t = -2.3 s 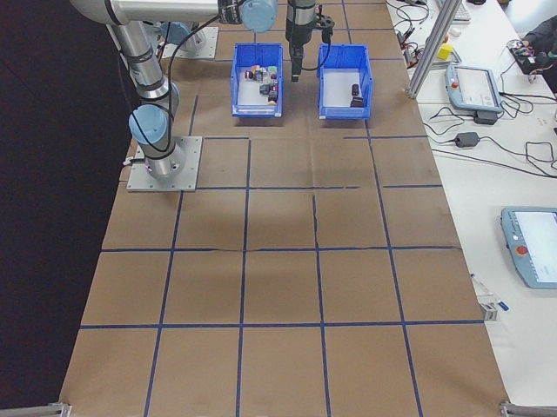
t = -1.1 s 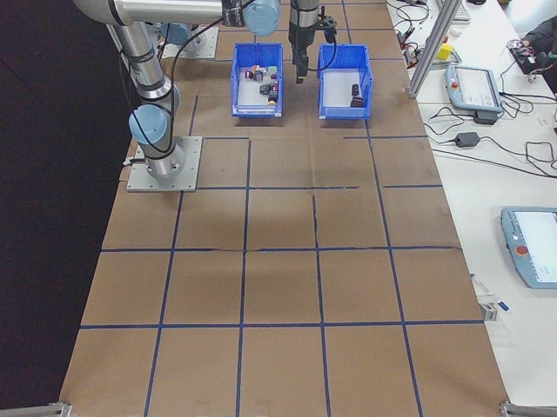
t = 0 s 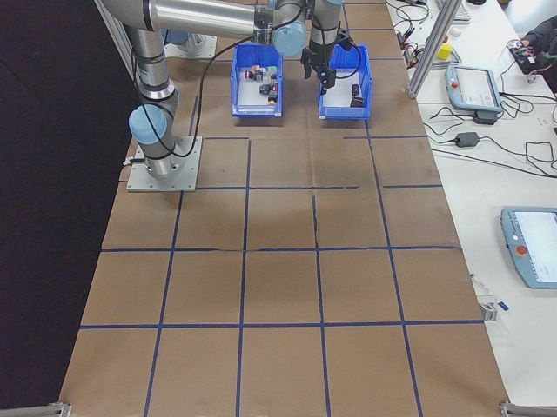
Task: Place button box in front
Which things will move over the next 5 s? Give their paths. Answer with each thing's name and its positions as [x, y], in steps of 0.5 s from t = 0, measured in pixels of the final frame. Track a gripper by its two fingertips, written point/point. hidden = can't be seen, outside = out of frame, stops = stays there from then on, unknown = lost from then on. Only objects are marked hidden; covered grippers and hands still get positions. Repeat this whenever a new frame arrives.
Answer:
blue bin with coloured buttons: [258, 80] [258, 80] [258, 80] [258, 80] [258, 80] [255, 81] [250, 83] [250, 72] [253, 59] [258, 46] [286, 42]
blue bin with dark parts: [345, 82] [345, 82] [345, 82] [345, 82] [345, 82] [345, 82] [345, 82] [346, 79] [356, 87] [371, 101] [360, 115]
robot's left gripper: outside [235, 12]/[254, 19] [221, 42]/[241, 47] [221, 56]/[242, 59] [228, 66]/[245, 67] [233, 74]/[237, 74] [227, 79]/[227, 79] [229, 67]/[229, 67] [230, 54]/[230, 54] [235, 41]/[235, 41] [256, 31]/[256, 31]
robot's right gripper: [308, 79]/[323, 94] [319, 72]/[342, 81] [323, 57]/[347, 60] [320, 54]/[342, 54] [315, 58]/[336, 59] [315, 69]/[335, 70] [319, 74]/[327, 75] [324, 70]/[325, 70] [330, 63]/[331, 63] [345, 83]/[346, 83] [336, 109]/[337, 109]

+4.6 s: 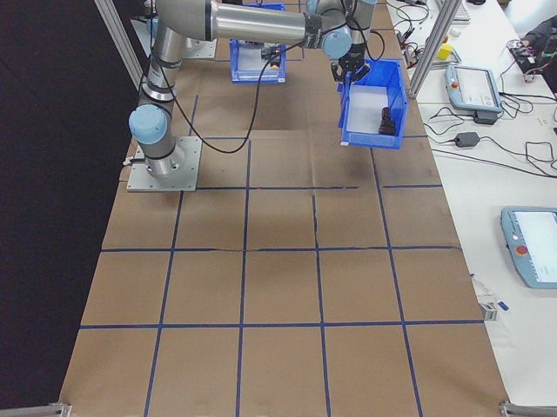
blue bin with coloured buttons: [259, 44] [290, 41] [322, 38] [333, 50] [336, 68] [331, 73] [327, 77] stops
blue bin with dark parts: [373, 103] [358, 117] [342, 131] [337, 136] [335, 139] [334, 139] [328, 138] [313, 133] [298, 127] [287, 125] [281, 123]
robot's left gripper: [236, 39]/[236, 39] [261, 31]/[261, 31] [295, 33]/[296, 33] [315, 51]/[319, 51] [310, 58]/[326, 59] [311, 48]/[328, 48] [307, 22]/[325, 25] outside outside outside outside
robot's right gripper: [346, 87]/[347, 87] [333, 111]/[334, 111] [312, 119]/[313, 119] [305, 124]/[307, 124] [305, 125]/[306, 125] [304, 125]/[306, 125] [297, 124]/[299, 124] [277, 120]/[279, 120] [267, 110]/[269, 110] [261, 111]/[263, 111] [256, 111]/[258, 111]

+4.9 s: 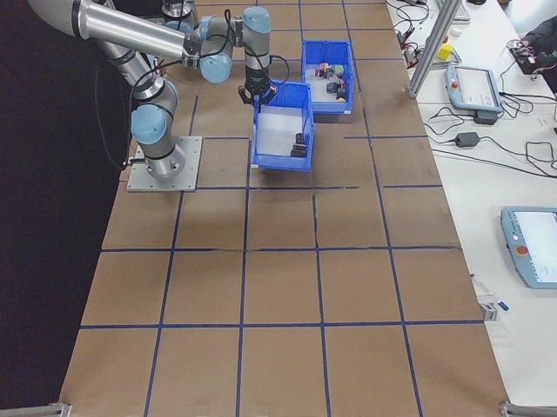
blue bin with dark parts: [283, 126] [276, 116] [269, 107] [262, 97] [259, 90] stops
robot's right gripper: [258, 112]/[259, 112] [251, 107]/[253, 108] [245, 98]/[247, 99] [239, 86]/[241, 86] [237, 80]/[239, 80] [227, 79]/[246, 80] [226, 78]/[247, 79] [231, 71]/[253, 71] [253, 69]/[275, 74] [274, 73]/[289, 84] [293, 65]/[296, 82]

